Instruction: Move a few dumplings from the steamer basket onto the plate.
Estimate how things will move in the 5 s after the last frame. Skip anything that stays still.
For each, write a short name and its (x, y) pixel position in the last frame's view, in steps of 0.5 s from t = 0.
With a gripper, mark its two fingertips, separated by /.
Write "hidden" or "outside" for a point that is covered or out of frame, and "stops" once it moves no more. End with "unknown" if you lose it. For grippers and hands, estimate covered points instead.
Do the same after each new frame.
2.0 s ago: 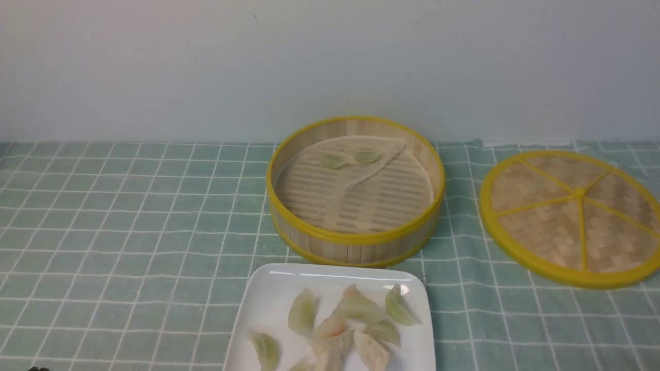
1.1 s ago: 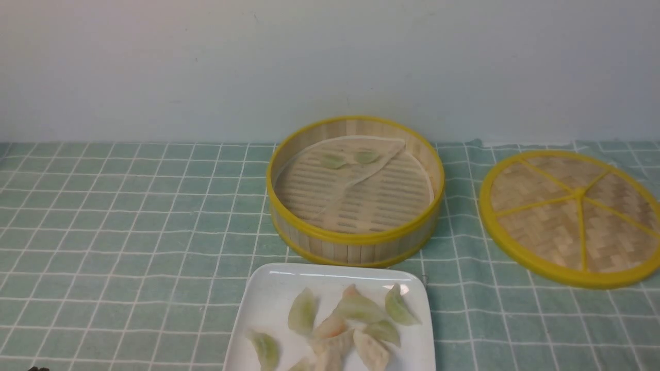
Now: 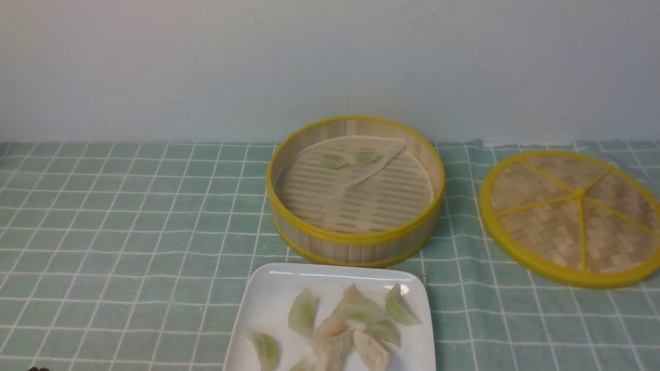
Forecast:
small green dumpling: (333, 162) (333, 162) (333, 162) (333, 162) (333, 162) (333, 162) (333, 162) hidden hidden hidden (314, 265)
robot's left gripper: outside outside outside (46, 168)/(46, 168) (250, 152)/(250, 152) (327, 127)/(327, 127) (325, 131)/(334, 137) (319, 151)/(340, 168) (326, 158)/(335, 167) (347, 57)/(360, 65) (297, 270)/(310, 281)
robot's right gripper: outside (638, 183)/(638, 183) (588, 133)/(588, 133) (526, 181)/(527, 181) (521, 181)/(521, 181) (526, 177)/(526, 177) stops

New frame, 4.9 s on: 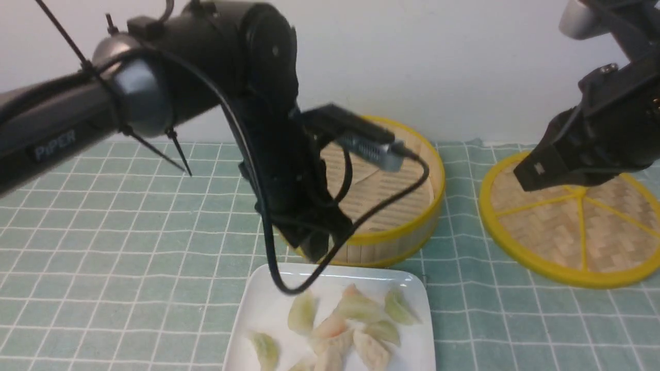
small green dumpling: (316, 247) (308, 334) (295, 359) (297, 364) stops
small green dumpling: hidden (365, 156) (365, 156) (365, 156) hidden hidden (373, 126) (424, 187) hidden hidden hidden
robot's left gripper: (305, 230)/(318, 240) (290, 319)/(307, 335) (279, 284)/(282, 287) (173, 233)/(173, 233) (121, 214)/(121, 214) (116, 211)/(116, 211) (114, 210)/(114, 210) (102, 206)/(102, 206) stops
robot's right gripper: (526, 177)/(526, 177) (525, 177)/(525, 177) (469, 133)/(469, 133) (405, 138)/(411, 132) (371, 145)/(389, 126) (351, 159)/(366, 142) (360, 147)/(368, 141) (409, 151)/(420, 147) (370, 363)/(381, 352) (379, 344)/(408, 323) outside

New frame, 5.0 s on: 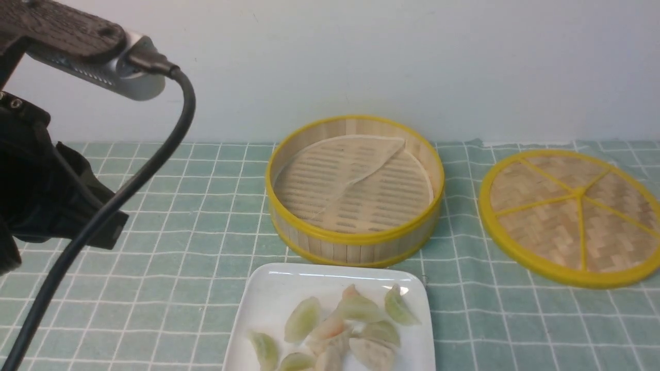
robot's left gripper: (100, 205)/(100, 205) (102, 184)/(102, 184) outside outside (24, 365)/(24, 365) outside stops

